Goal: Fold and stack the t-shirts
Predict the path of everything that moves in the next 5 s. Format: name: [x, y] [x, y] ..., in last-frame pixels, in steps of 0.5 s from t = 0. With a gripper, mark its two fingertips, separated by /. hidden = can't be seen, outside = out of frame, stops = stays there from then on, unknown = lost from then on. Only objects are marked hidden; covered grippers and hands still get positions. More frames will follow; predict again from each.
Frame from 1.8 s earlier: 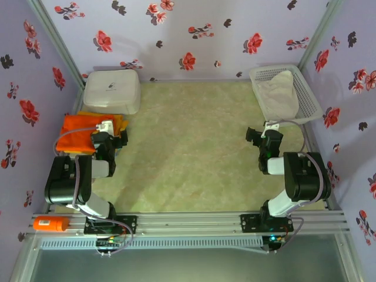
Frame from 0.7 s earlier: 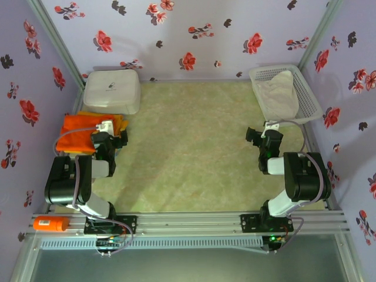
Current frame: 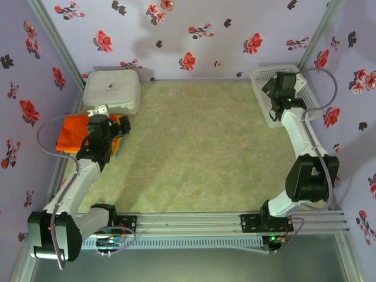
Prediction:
white t-shirt: [278, 96] [278, 96] [278, 96] [278, 96] [277, 95] [275, 93] [242, 98] [202, 104] [183, 118] [193, 138] [192, 138]
robot's left gripper: [101, 123]/[123, 118] [121, 141]/[142, 137] [129, 147]/[149, 144] [128, 149]/[149, 147] [128, 152]/[148, 148] [131, 149]/[151, 145] [138, 146]/[157, 142] [137, 141]/[155, 136] [132, 144]/[151, 138] [135, 157]/[151, 153] [138, 165]/[153, 160]
robot's right gripper: [273, 87]/[290, 101] [274, 91]/[287, 105] [274, 101]/[287, 113] [278, 108]/[278, 108] [281, 99]/[282, 99] [275, 84]/[276, 84] [244, 77]/[244, 77] [197, 90]/[198, 90] [208, 106]/[216, 107] [235, 133]/[256, 140] [230, 148]/[246, 153]

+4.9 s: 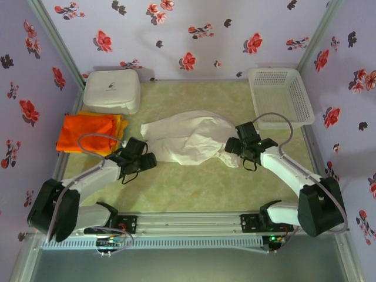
white t-shirt: [193, 138] [191, 138] [190, 138] [188, 138] [187, 140] [186, 142] [186, 142] [183, 140] [176, 137] [174, 137] [177, 140]
robot's left gripper: [137, 166]/[152, 161] [140, 163]/[151, 160] [146, 154]/[146, 154] [156, 121]/[156, 121] [152, 115]/[166, 113] [151, 157]/[167, 155] [170, 175]/[185, 175] [173, 173]/[175, 173] [144, 147]/[144, 147] [141, 155]/[143, 155] [139, 162]/[140, 162]
robot's right gripper: [231, 147]/[248, 153] [231, 153]/[231, 153] [238, 151]/[238, 151] [220, 162]/[220, 162] [168, 161]/[185, 160] [197, 127]/[212, 128] [201, 124]/[211, 127] [208, 128]/[208, 128] [226, 146]/[226, 146] [200, 126]/[215, 130] [194, 120]/[200, 122]

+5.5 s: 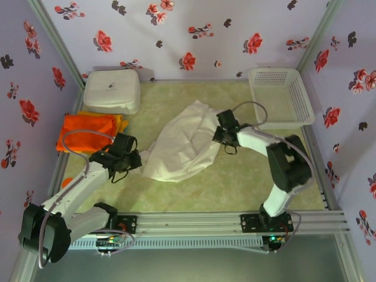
white t-shirt: [180, 143] [191, 157] [193, 159] [194, 159] [194, 159] [195, 157] [195, 153] [195, 149] [195, 144] [201, 147] [204, 152]
robot's left gripper: [135, 161]/[136, 160] [133, 150]/[135, 149] [128, 148]/[140, 146] [123, 162]/[137, 158] [124, 166]/[138, 161] [129, 166]/[141, 161] [138, 170]/[149, 164] [143, 156]/[144, 156] [131, 129]/[132, 129] [120, 137]/[135, 134] [127, 146]/[141, 143]
robot's right gripper: [221, 138]/[221, 138] [234, 168]/[235, 169] [238, 139]/[253, 147] [224, 123]/[237, 127] [225, 129]/[227, 130] [234, 118]/[234, 118] [241, 119]/[241, 119] [245, 116]/[245, 116] [259, 105]/[259, 105] [264, 110]/[264, 110] [261, 123]/[261, 123]

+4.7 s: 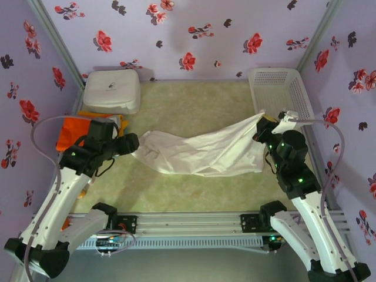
white t-shirt: [205, 150] [203, 153] [202, 153] [200, 149] [200, 153] [193, 142] [190, 134] stops
robot's left gripper: [119, 143]/[135, 140] [134, 142]/[147, 139] [149, 140]/[153, 138] [143, 126]/[143, 126] [118, 139]/[118, 139] [128, 102]/[128, 102] [127, 91]/[140, 87] [124, 154]/[137, 148] [130, 156]/[141, 150] [136, 147]/[139, 145] [136, 148]/[136, 148]
robot's right gripper: [263, 116]/[263, 116] [259, 126]/[259, 126] [257, 128]/[257, 128] [265, 127]/[265, 127] [276, 128]/[276, 128] [255, 108]/[255, 108] [242, 93]/[257, 99] [240, 149]/[254, 157] [240, 157]/[252, 165] [248, 158]/[250, 159] [246, 158]/[256, 165]

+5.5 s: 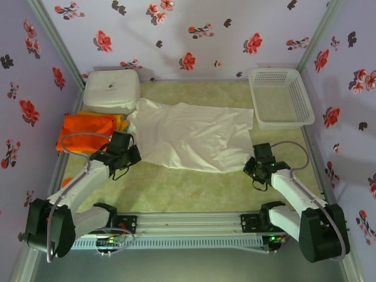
white t-shirt: [190, 136] [192, 136] [194, 136] [194, 136] [194, 136] [194, 136] [194, 135] [192, 139] [191, 146] stops
robot's left gripper: [136, 156]/[136, 156] [134, 142]/[134, 142] [140, 124]/[150, 123] [133, 161]/[144, 158] [139, 160]/[146, 158] [143, 157]/[143, 157] [138, 151]/[138, 151] [137, 158]/[137, 158] [132, 182]/[132, 182] stops
robot's right gripper: [248, 169]/[251, 171] [262, 152]/[262, 152] [251, 137]/[261, 144] [253, 148]/[266, 157] [255, 154]/[266, 163] [260, 155]/[265, 160] [262, 156]/[262, 156] [263, 153]/[263, 153] [262, 141]/[270, 147] [254, 144]/[263, 150] [257, 144]/[257, 144]

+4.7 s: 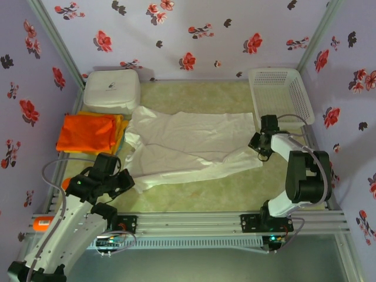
white t-shirt: [191, 147] [191, 147] [191, 147] [190, 142] [190, 146] [190, 151] [190, 156] [187, 165] [187, 166] [189, 164] [193, 162]
robot's left gripper: [132, 183]/[132, 183] [132, 183]/[132, 183] [132, 180]/[132, 180] [132, 167]/[132, 167] [131, 165]/[131, 165] [125, 177]/[125, 177] [121, 198]/[121, 198] [118, 207]/[123, 203] [130, 171]/[137, 167] [152, 164]/[158, 161] [163, 160]/[169, 157]
robot's right gripper: [253, 146]/[259, 149] [260, 140]/[262, 141] [255, 162]/[261, 167] [258, 143]/[258, 143] [253, 139]/[253, 139] [263, 155]/[263, 155] [271, 176]/[271, 176] [266, 170]/[277, 180] [240, 151]/[254, 159] [226, 150]/[241, 156] [230, 138]/[243, 143]

